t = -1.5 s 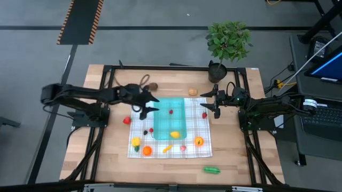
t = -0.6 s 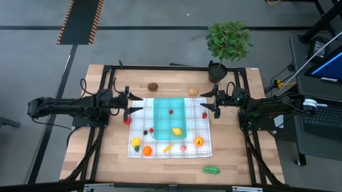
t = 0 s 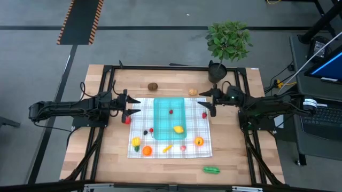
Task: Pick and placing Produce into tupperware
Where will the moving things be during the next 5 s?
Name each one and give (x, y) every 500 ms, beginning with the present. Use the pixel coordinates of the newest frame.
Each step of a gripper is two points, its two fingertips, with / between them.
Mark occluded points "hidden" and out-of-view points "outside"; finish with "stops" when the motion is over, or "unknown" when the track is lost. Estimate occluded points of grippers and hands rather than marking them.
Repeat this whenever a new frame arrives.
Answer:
tan walnut: (193, 92) (193, 92) (193, 92) (193, 92) (193, 92) (193, 92) (193, 92) (193, 92) (193, 92) hidden (193, 81)
robot's right gripper: (197, 102)/(199, 95) (196, 100)/(198, 92) (196, 96)/(198, 88) (193, 96)/(194, 89) (193, 96)/(194, 89) (192, 98)/(193, 91) (192, 97)/(193, 91) (193, 97)/(193, 91) (191, 94)/(192, 90) (189, 88)/(190, 84) (188, 89)/(189, 84)

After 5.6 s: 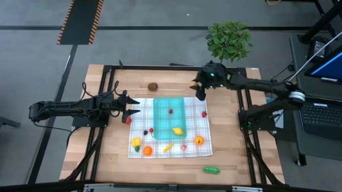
tan walnut: (194, 84) (194, 99) (194, 103) (192, 103) (180, 105) (177, 106) (175, 114) (175, 115) (176, 119) stops
robot's right gripper: (190, 88)/(192, 83) (191, 103)/(190, 98) (191, 109)/(190, 103) (189, 107)/(188, 101) (177, 109)/(177, 104) (176, 111)/(175, 105) (174, 118)/(173, 113) (174, 119)/(173, 113) (174, 118)/(173, 112) (176, 111)/(174, 104) (180, 113)/(179, 106)

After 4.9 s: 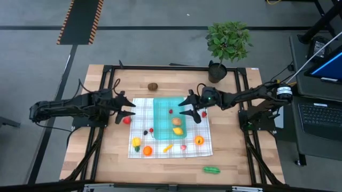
robot's left gripper: (136, 107)/(135, 114) (136, 106)/(136, 113) (137, 104)/(137, 111) (136, 96)/(138, 106) (139, 106)/(139, 116) (128, 109)/(131, 120) (123, 114)/(125, 125) stops

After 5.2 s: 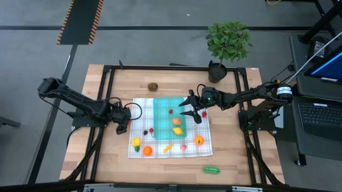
large red strawberry: (127, 121) hidden hidden hidden (130, 117) (131, 116) (131, 114) (132, 112) (133, 111) (137, 110) (145, 108)
robot's left gripper: (125, 114)/(127, 125) (127, 115)/(128, 125) (127, 117)/(129, 125) (127, 119)/(128, 125) (130, 117)/(131, 123) (131, 109)/(132, 115) (134, 108)/(135, 114) (136, 110)/(136, 117) (136, 108)/(136, 114) (141, 107)/(141, 114) (147, 106)/(147, 112)
robot's right gripper: (180, 113)/(179, 106) (180, 113)/(179, 106) (180, 113)/(179, 106) (180, 113)/(179, 106) (180, 113)/(179, 106) (180, 114)/(179, 106) (180, 114)/(179, 106) (181, 114)/(179, 106) (194, 108)/(193, 100) (201, 104)/(201, 96) (201, 104)/(201, 96)

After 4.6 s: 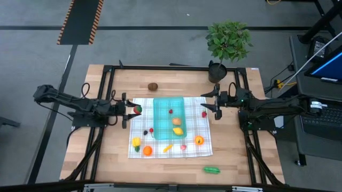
large red strawberry: (138, 109) (146, 108) (156, 105) (164, 105) (166, 109) (165, 112) stops
robot's left gripper: (141, 107)/(142, 113) (148, 106)/(149, 112) (159, 102)/(159, 108) (167, 101)/(167, 107) (166, 108)/(166, 114) (166, 109)/(166, 115) (165, 112)/(165, 117) (166, 110)/(166, 117) (165, 110)/(165, 117) (165, 104)/(165, 111) (155, 102)/(155, 110)

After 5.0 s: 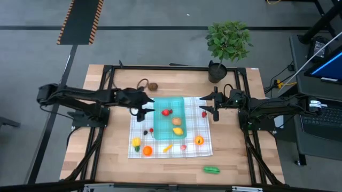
robot's left gripper: (154, 102)/(154, 110) (144, 99)/(145, 107) (142, 100)/(143, 108) stops
robot's right gripper: (199, 107)/(200, 99) (201, 107)/(201, 100) (208, 108)/(208, 101) (207, 116)/(208, 109) (206, 117)/(209, 111) (202, 118)/(206, 113) (200, 117)/(204, 113) (200, 116)/(205, 112) (201, 116)/(204, 113) (201, 115)/(203, 112) (200, 110)/(202, 107)

